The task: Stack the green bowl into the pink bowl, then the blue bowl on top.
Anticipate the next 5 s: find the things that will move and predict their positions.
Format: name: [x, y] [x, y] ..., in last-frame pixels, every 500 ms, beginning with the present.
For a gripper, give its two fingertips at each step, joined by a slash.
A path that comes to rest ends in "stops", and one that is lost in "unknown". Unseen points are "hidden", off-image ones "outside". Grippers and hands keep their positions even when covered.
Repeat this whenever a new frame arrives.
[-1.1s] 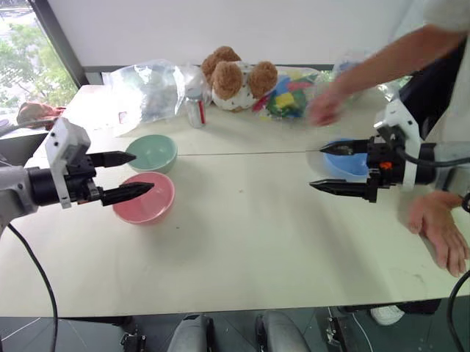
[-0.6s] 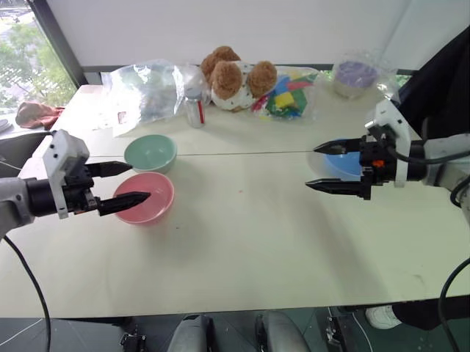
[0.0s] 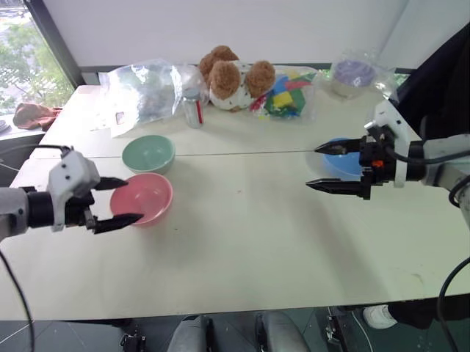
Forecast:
pink bowl: [143, 199] [143, 199] [189, 200] [250, 200] [249, 202] [249, 202] [249, 202] [252, 202] [251, 202] stops
green bowl: [151, 155] [151, 155] [151, 155] [151, 155] [151, 155] [151, 155] [151, 155] [192, 149] [240, 172] [251, 195] [248, 200]
left gripper: [128, 183]/[145, 215] [151, 210]/[156, 231] [189, 215]/[194, 226] [246, 217]/[242, 231] [251, 204]/[231, 234] [194, 166]/[191, 198] [157, 165]/[163, 183] [190, 160]/[196, 174] [227, 182]/[229, 197] [242, 184]/[233, 208] [237, 161]/[222, 196]
right gripper: [314, 150]/[305, 183] [309, 153]/[301, 187] [312, 155]/[303, 188] [318, 156]/[306, 190] [321, 157]/[309, 191] [316, 154]/[306, 188] [314, 154]/[304, 187] [318, 153]/[307, 186] [331, 155]/[316, 188] [336, 158]/[319, 190] [336, 158]/[318, 186]

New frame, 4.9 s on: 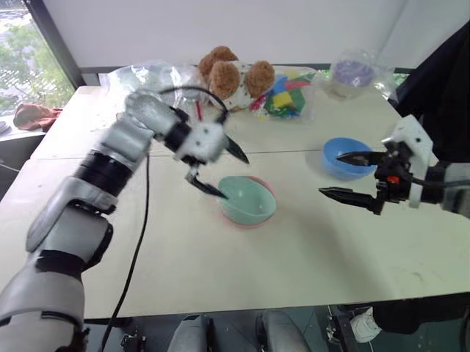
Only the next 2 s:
blue bowl: [350, 159] [350, 159] [350, 158] [283, 174] [255, 193]
left gripper: [249, 164]/[228, 199] [190, 153]/[195, 184] [175, 167]/[185, 196] [174, 162]/[183, 191] [170, 169]/[181, 199]
right gripper: [336, 158]/[318, 189] [339, 157]/[319, 175] [339, 161]/[328, 169] [291, 181]/[280, 199] [258, 195]/[257, 218]

